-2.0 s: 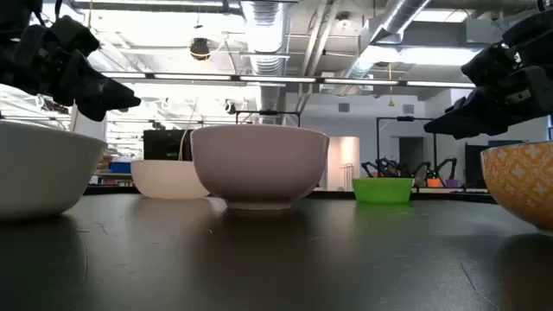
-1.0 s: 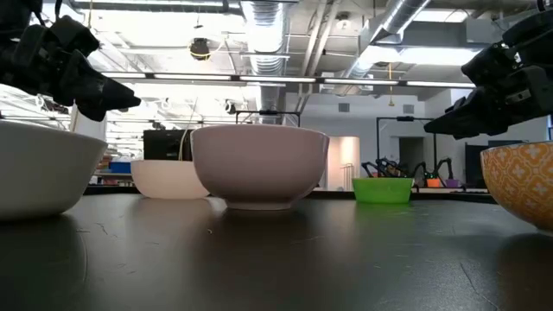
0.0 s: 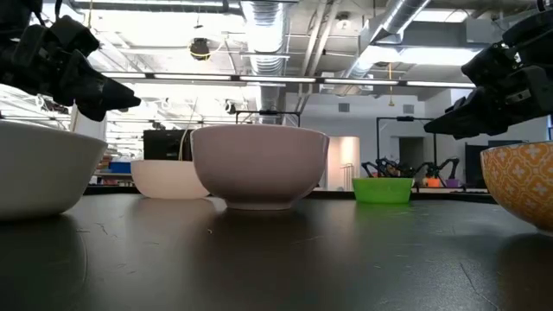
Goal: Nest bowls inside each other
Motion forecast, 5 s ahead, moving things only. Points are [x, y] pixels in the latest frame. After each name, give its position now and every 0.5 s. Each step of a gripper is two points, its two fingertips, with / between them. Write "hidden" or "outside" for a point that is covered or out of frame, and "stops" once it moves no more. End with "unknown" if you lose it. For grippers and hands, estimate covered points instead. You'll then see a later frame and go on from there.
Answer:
pale pink speckled bowl: [173, 179] [173, 179] [173, 179] [173, 179] [173, 179] [173, 179] [174, 178] [175, 178] [188, 155] [250, 86] [252, 104]
right gripper: [424, 127]/[426, 130] [424, 127]/[426, 130] [415, 92]/[417, 94] [349, 107]/[359, 112] [284, 123]/[301, 130] [238, 139]/[257, 146] [223, 154]/[234, 160] [208, 170]/[212, 174] [221, 152]/[225, 155] [282, 80]/[286, 83] [289, 101]/[294, 104]

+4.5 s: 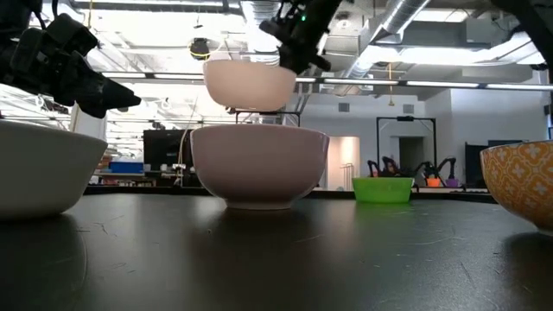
pale pink speckled bowl: [250, 86] [252, 104] [253, 123] [255, 137] [253, 138] [257, 149] [258, 153] stops
right gripper: [282, 80]/[286, 83] [289, 101]/[294, 104] [297, 122]/[302, 125] [303, 138]/[308, 142] [303, 138]/[308, 142] [306, 142]/[312, 145] [303, 133]/[312, 137] [298, 121]/[310, 127] [296, 115]/[306, 119] [295, 124]/[298, 125] [291, 138]/[296, 140]

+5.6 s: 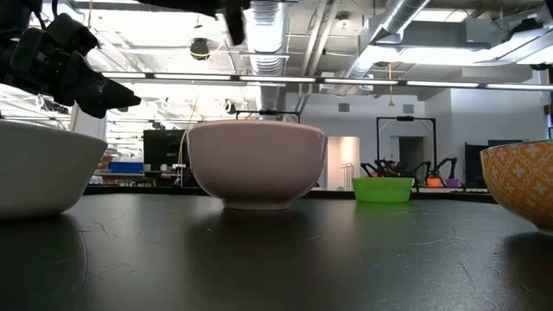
white bowl: [31, 169] [31, 169] [32, 169] [34, 166] [41, 152] [136, 21] [249, 69] [259, 109] [259, 123] stops
right gripper: outside outside outside [41, 150]/[48, 156] [31, 179]/[36, 186] [82, 19]/[87, 24] [254, 67]/[256, 72] [264, 108]/[267, 112] [266, 123]/[269, 127] stops

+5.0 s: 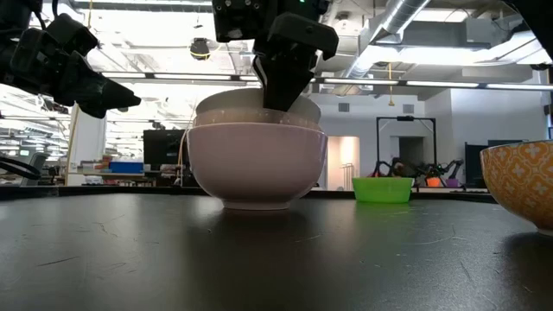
white bowl: [257, 124] [257, 119] [256, 118] [257, 144] stops
orange patterned bowl: [536, 185] [536, 185] [536, 185] [536, 185] [536, 185] [536, 185] [536, 185] [536, 185] [536, 185] [533, 183] [492, 146]
right gripper: [268, 123]/[271, 127] [270, 105]/[275, 106] [270, 81]/[274, 79] [270, 72]/[274, 72] outside outside outside [510, 69]/[521, 76] outside outside outside

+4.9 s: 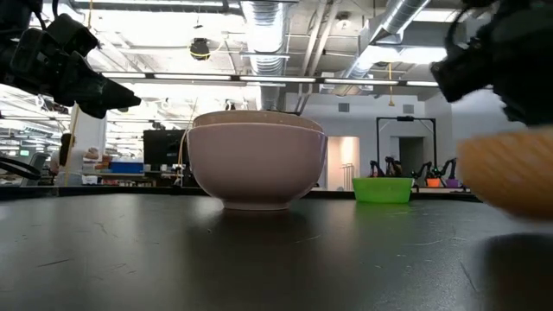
orange patterned bowl: [524, 174] [365, 36] [289, 69] [247, 93] [256, 105] hidden hidden hidden hidden hidden hidden
right gripper: outside [401, 62]/[406, 66] [321, 85]/[326, 88] [277, 101]/[282, 104] [286, 106]/[291, 108] [286, 122]/[291, 124] [286, 134]/[291, 136] [285, 132]/[294, 134] [301, 113]/[310, 115] [359, 108]/[365, 109] [391, 160]/[403, 162]

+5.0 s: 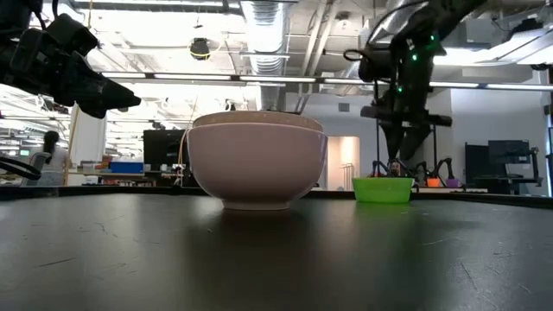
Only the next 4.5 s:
green plastic bowl: [383, 190] [383, 190] [337, 151] [291, 111] [254, 86] [255, 114] [251, 124] stops
right gripper: [391, 160]/[403, 162] [393, 189]/[412, 189] [355, 150]/[369, 151] [317, 111]/[325, 113] [286, 86]/[290, 88] [283, 109]/[288, 111] [278, 120]/[284, 122] [282, 109]/[290, 112] [312, 55]/[321, 59] [364, 31]/[369, 35]

